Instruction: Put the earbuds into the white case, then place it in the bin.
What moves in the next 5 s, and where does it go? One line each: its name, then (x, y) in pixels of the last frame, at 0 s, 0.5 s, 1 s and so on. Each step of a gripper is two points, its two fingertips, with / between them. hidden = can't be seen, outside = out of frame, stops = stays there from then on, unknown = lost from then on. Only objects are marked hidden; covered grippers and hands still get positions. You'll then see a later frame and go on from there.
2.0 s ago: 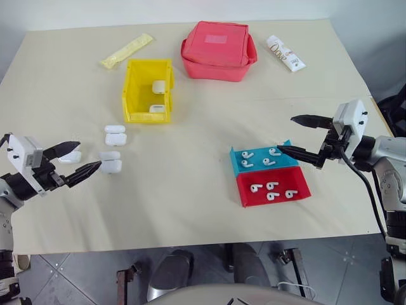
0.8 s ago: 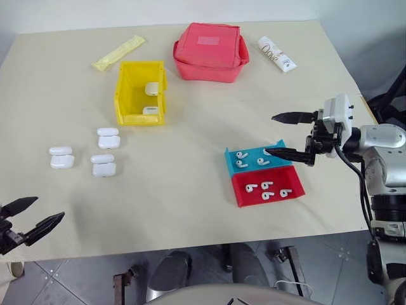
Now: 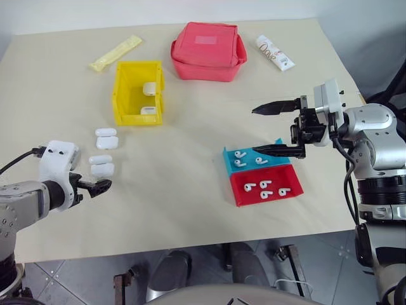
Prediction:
white earbud charging case: (101, 165) (101, 165) (103, 165) (103, 165) (102, 166) (127, 154) (170, 141) (194, 155) (199, 172) (203, 181) (205, 185)
white earbud: (284, 191) (284, 191) (285, 191) (284, 191) (284, 190) (284, 190) (285, 190) (291, 193) stops
white earbud: hidden (266, 151) (267, 151) (266, 151) (266, 150) (266, 150) (267, 150) (273, 153) (276, 154) stops
red and blue tray: (263, 173) (263, 173) (264, 173) (263, 172) (263, 172) (263, 172) (264, 173) (270, 174) stops
left gripper: (82, 176)/(112, 182) (93, 165)/(120, 172) (95, 163)/(121, 171) (95, 162)/(123, 170) (93, 166)/(117, 171) (120, 154)/(140, 163) (164, 139)/(181, 155) (189, 148)/(204, 172) (194, 162)/(208, 188) (198, 170)/(211, 197) (199, 174)/(214, 201)
right gripper: (252, 112)/(252, 149) (252, 116)/(252, 152) (251, 119)/(252, 155) (250, 121)/(250, 157) (252, 120)/(251, 156) (257, 123)/(254, 157) (268, 133)/(260, 163) (289, 167)/(275, 189) (289, 181)/(277, 201) (286, 184)/(279, 199) (287, 185)/(281, 199)

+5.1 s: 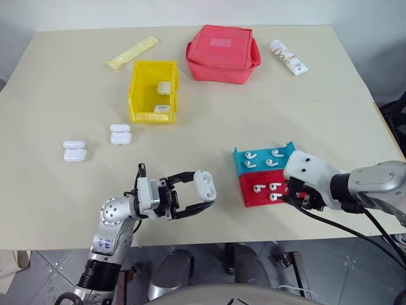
white earbud charging case: (205, 186) (206, 188) (206, 190) (206, 188) (211, 182) (215, 175) (218, 164) (218, 156) (221, 157) (217, 153) (208, 146)
white earbud: (293, 194) (292, 194) (294, 194) (290, 189) (272, 173) (254, 158) (234, 144) (222, 144) (224, 146) (221, 145) (212, 139)
left gripper: (199, 175)/(214, 202) (200, 178)/(215, 204) (200, 180)/(215, 206) (201, 178)/(216, 204) (206, 172)/(221, 199) (210, 165)/(225, 193) (213, 154)/(226, 182) (213, 147)/(227, 175) (216, 148)/(229, 177) (213, 145)/(226, 173) (203, 139)/(217, 165)
right gripper: (287, 186)/(282, 199) (294, 187)/(291, 200) (296, 188)/(294, 197) (290, 187)/(290, 193) (271, 170)/(270, 177) (252, 153)/(250, 162) (231, 139)/(228, 150) (221, 137)/(217, 148) (223, 140)/(219, 151) (249, 145)/(242, 159) (289, 150)/(275, 169)

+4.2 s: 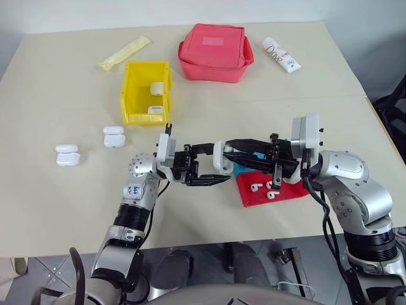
white earbud charging case: (223, 158) (213, 151) (204, 144) (197, 138) (197, 142) (196, 145) (197, 148) (198, 151) (198, 151) (199, 149) (210, 144)
white earbud: (227, 149) (218, 143) (208, 136) (201, 131) (200, 134) (198, 138) (199, 141) (200, 143) (199, 143) (200, 141) (213, 137)
white earbud: hidden hidden hidden (275, 152) (276, 152) (277, 152) (278, 151) (279, 151) (278, 150) (277, 140) (262, 124)
left gripper: (218, 148)/(231, 177) (209, 142)/(222, 170) (200, 137)/(214, 162) (192, 132)/(207, 155) (191, 135)/(208, 158) (190, 139)/(208, 161) (190, 142)/(209, 164) (192, 145)/(211, 166) (191, 145)/(210, 166) (192, 143)/(211, 164) (204, 138)/(220, 161)
right gripper: (226, 142)/(223, 154) (265, 147)/(255, 163) (304, 152)/(287, 173) (341, 158)/(318, 182) (316, 152)/(300, 172) (290, 146)/(281, 161) (280, 143)/(274, 156) (279, 143)/(274, 155) (278, 145)/(274, 154) (277, 137)/(274, 144) (263, 121)/(257, 129)

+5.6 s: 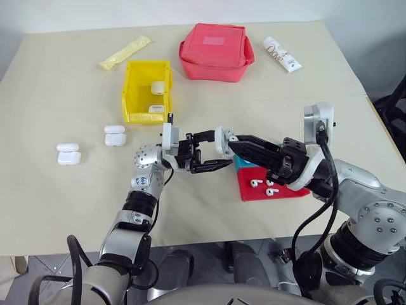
white earbud charging case: (224, 142) (223, 143) (224, 145) (225, 147) (226, 149) (226, 149) (224, 144) (224, 143) (222, 141) (226, 143) (213, 131)
white earbud: (232, 139) (226, 142) (227, 145) (229, 149) (230, 151) (230, 151) (230, 151) (229, 150) (227, 147) (230, 149) hidden
left gripper: (219, 135)/(233, 161) (218, 135)/(232, 162) (220, 137)/(233, 164) (221, 139)/(234, 166) (223, 140)/(235, 168) (223, 140)/(235, 168) (220, 138)/(231, 165) (220, 137)/(231, 164) (218, 135)/(230, 160) (224, 133)/(228, 159) (211, 123)/(217, 146)
right gripper: (233, 136)/(228, 144) (227, 138)/(221, 147) (228, 141)/(222, 150) (229, 144)/(224, 154) (230, 146)/(225, 156) (229, 146)/(225, 156) (231, 144)/(223, 159) (230, 144)/(224, 158) (238, 140)/(231, 154) (236, 122)/(233, 130) (245, 124)/(241, 136)

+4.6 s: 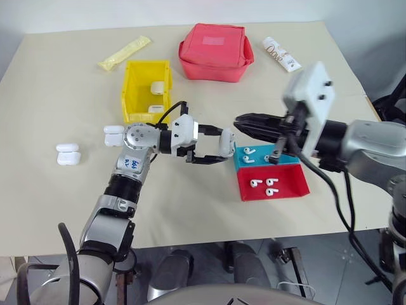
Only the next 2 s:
white earbud charging case: (226, 143) (210, 128) (193, 114) (171, 97) (159, 99)
left gripper: (225, 132)/(228, 159) (207, 120)/(214, 143) (189, 108)/(200, 128) (165, 92)/(181, 108) (152, 77)/(172, 96)
right gripper: (235, 118)/(233, 124) (247, 126)/(243, 139) (258, 134)/(253, 154) (266, 136)/(258, 166) (265, 136)/(253, 165)

